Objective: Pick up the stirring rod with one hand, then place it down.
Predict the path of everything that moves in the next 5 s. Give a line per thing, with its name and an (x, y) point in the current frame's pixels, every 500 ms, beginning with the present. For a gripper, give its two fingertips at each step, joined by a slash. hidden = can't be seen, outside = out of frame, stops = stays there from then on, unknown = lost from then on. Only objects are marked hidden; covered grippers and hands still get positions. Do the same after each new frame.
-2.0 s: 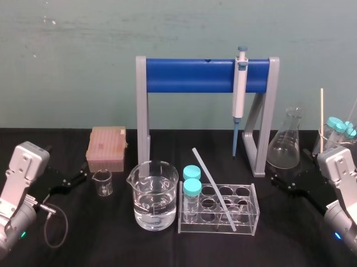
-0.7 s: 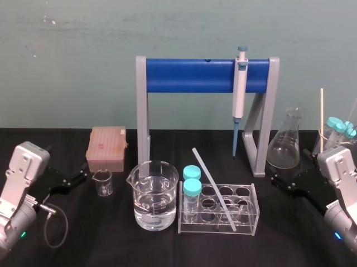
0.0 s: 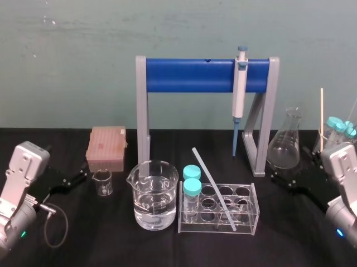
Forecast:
white stirring rod: (214, 189) (214, 189) (214, 189) (214, 189) (214, 189) (214, 189) (215, 189) (219, 183) (227, 168) (251, 131) (261, 121)
robot's right gripper: (271, 165)/(301, 149) (234, 161)/(259, 145) (199, 171)/(220, 152) (181, 169)/(201, 149) (178, 169)/(198, 150) (180, 166)/(196, 152) (186, 162)/(192, 156) (191, 158)/(193, 157) (205, 137)/(207, 135) (242, 89)/(244, 88) (252, 82)/(255, 80)

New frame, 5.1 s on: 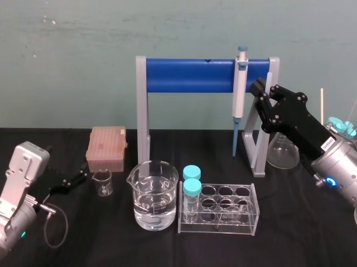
white stirring rod: (262, 121) (261, 122) (260, 123) (260, 125) (258, 126) (254, 131) (240, 149) (229, 162) (220, 167) (218, 179) (218, 184)
robot's right gripper: (252, 82)/(254, 81) (250, 85)/(253, 83) (250, 85)/(252, 84) (249, 87)/(252, 86) (248, 89)/(250, 87) (245, 90)/(247, 88) (223, 113)/(225, 111) (211, 127)/(212, 125) (201, 133)/(203, 132) (198, 147)/(200, 145) (195, 152)/(197, 150)

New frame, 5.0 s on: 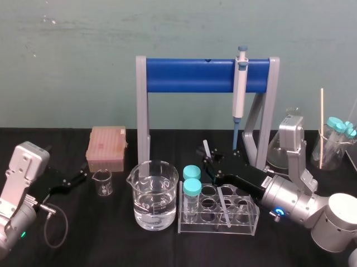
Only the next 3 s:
robot's right gripper: (195, 152)/(197, 150) (195, 152)/(197, 150) (188, 155)/(200, 145) (187, 164)/(206, 145) (243, 156)/(268, 142) (280, 154)/(311, 145) (278, 153)/(309, 145)

